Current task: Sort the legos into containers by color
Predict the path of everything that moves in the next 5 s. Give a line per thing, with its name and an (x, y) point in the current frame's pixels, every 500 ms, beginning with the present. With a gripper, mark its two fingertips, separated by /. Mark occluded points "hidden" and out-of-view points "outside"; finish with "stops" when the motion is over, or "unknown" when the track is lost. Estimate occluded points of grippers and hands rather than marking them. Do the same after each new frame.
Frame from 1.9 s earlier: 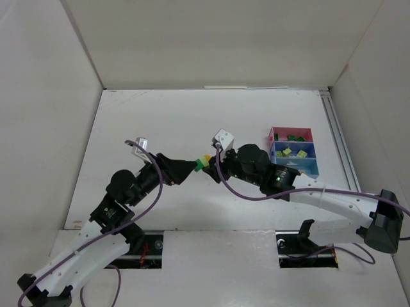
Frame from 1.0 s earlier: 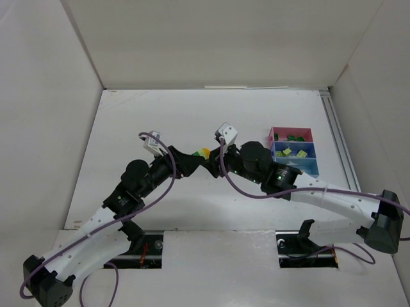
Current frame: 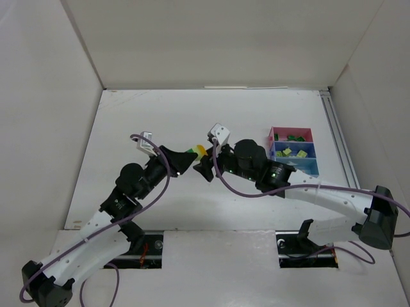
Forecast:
dark green lego brick: (190, 153) (191, 153) (190, 153) (190, 152) (186, 153) hidden hidden hidden hidden hidden (283, 138)
lime green lego brick: (196, 153) (197, 153) (196, 152) (195, 152) (216, 139) (295, 121) (315, 133) (322, 136) (323, 140) stops
yellow lego brick: (201, 151) (202, 152) (201, 152) (201, 150) (221, 138) (301, 122) (321, 133) (327, 137) (329, 141) stops
robot's left gripper: (192, 153)/(195, 152) (193, 153)/(197, 153) (192, 153)/(196, 153) (190, 154)/(194, 153) (190, 154)/(193, 154) (221, 146)/(226, 147) (253, 138)/(258, 140) (277, 124)/(282, 125) (287, 124)/(291, 125) (285, 124)/(290, 125) (284, 124)/(294, 126)
robot's right gripper: (193, 166)/(204, 152) (200, 162)/(206, 154) (200, 160)/(206, 153) (202, 157)/(207, 153) (223, 149)/(229, 146) (294, 130)/(301, 131) (315, 145)/(322, 146) (321, 148)/(329, 149) (322, 150)/(329, 152) stops

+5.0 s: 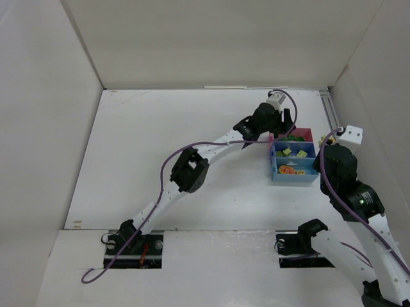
lime green lego brick: (323, 141) (315, 141) (283, 139) (258, 137) (259, 133) (264, 130) (263, 130) (260, 133) (259, 139) (249, 143) (247, 146)
yellow lego brick: (329, 141) (322, 142) (291, 140) (265, 137) (265, 133) (271, 130) (269, 130) (265, 132) (263, 137) (254, 144) (253, 146)
robot's left gripper: (284, 124)/(294, 126) (280, 127)/(297, 131) (261, 109)/(272, 118) (242, 134)/(253, 144) (254, 128)/(268, 135) (261, 131)/(265, 132) (256, 129)/(268, 135) (261, 129)/(266, 132) (257, 137)/(263, 139) (250, 135)/(254, 137) (249, 136)/(253, 137)
robot's right gripper: (322, 151)/(329, 153) (320, 151)/(327, 152) (286, 145)/(292, 142) (261, 145)/(265, 141) (260, 141)/(265, 138) (269, 136)/(274, 134) (265, 138)/(271, 135) (262, 140)/(267, 137) (284, 132)/(284, 132) (274, 134)/(277, 133) (247, 156)/(257, 144)

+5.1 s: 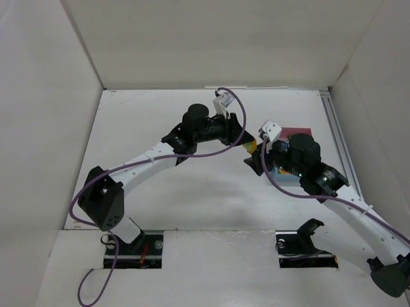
lime green lego brick: (247, 146) (248, 144) (249, 142) (250, 139) (251, 137) (251, 136) (248, 133) (245, 134) (239, 140) (232, 152) (227, 161)
yellow lego brick: (253, 146) (253, 144) (254, 141) (255, 138) (256, 137) (256, 136) (254, 133) (249, 133) (242, 137) (237, 149) (235, 162)
robot's left gripper: (249, 135)/(253, 137) (249, 135)/(253, 137) (250, 132)/(253, 134) (250, 129)/(254, 131) (249, 128)/(256, 132) (245, 128)/(255, 134) (243, 131)/(252, 136) (245, 132)/(250, 134) (233, 144)/(237, 146) (231, 154)/(234, 159) (229, 162)/(230, 169)
robot's right gripper: (244, 159)/(254, 147) (246, 153)/(256, 143) (245, 151)/(255, 143) (250, 145)/(255, 141) (251, 143)/(255, 140) (251, 144)/(255, 141) (250, 142)/(254, 140) (250, 140)/(254, 139) (274, 126)/(274, 126) (255, 144)/(267, 131) (240, 165)/(244, 147)

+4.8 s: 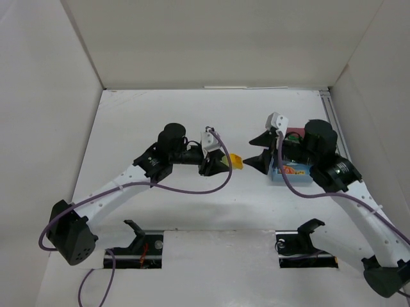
lime green lego brick: (227, 161) (226, 162) (225, 163) (226, 166) (222, 156) (225, 128) hidden (227, 134) (230, 134) (255, 134) hidden
yellow lego brick: (235, 161) (235, 163) (234, 159) (241, 149) (270, 126) (300, 133) (301, 140) hidden (299, 170) stops
robot's left gripper: (229, 160)/(230, 167) (229, 162)/(229, 169) (228, 162)/(229, 169) (224, 168)/(225, 175) (219, 150)/(224, 154) (219, 130)/(226, 131) (221, 131)/(227, 132) (222, 132)/(228, 133) (224, 133)/(230, 134) (247, 132)/(252, 135) (286, 139)/(290, 143)
robot's right gripper: (243, 160)/(249, 142) (234, 171)/(236, 153) (231, 167)/(233, 158) (241, 152)/(244, 144) (272, 130)/(280, 127) (299, 140)/(307, 141) (298, 151)/(306, 152) (296, 159)/(304, 160) (293, 160)/(306, 162) (296, 157)/(314, 161) (316, 146)/(340, 156)

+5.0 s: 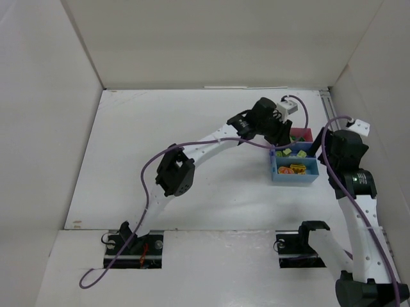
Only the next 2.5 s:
robot's left gripper: (286, 140)/(290, 143) (286, 140)/(291, 143) (285, 140)/(290, 142) (282, 139)/(291, 145) (275, 132)/(292, 142) (178, 121)/(201, 119)

